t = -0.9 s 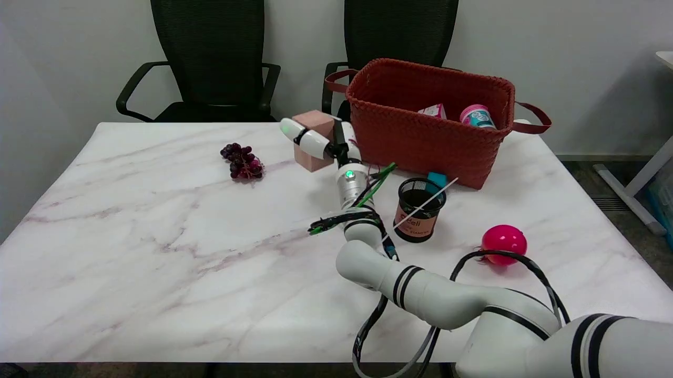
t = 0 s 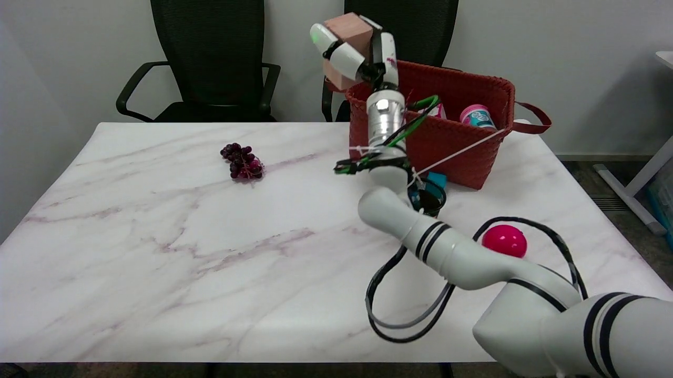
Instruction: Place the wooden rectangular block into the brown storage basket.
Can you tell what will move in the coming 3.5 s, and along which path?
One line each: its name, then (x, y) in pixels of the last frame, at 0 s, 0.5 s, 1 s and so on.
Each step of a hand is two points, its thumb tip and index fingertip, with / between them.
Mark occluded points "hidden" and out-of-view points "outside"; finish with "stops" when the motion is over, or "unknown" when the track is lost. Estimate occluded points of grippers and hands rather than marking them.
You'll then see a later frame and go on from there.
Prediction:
wooden rectangular block: (347, 51) (380, 31) (407, 55) (405, 79) (403, 104) (406, 114) stops
white five-fingered robot hand: (314, 29)/(357, 17) (346, 14)/(391, 1) (373, 48)/(413, 27) (379, 75)/(427, 39) (385, 102)/(441, 50) (395, 74)/(453, 15) (416, 69)/(473, 0) (451, 101)/(507, 11)

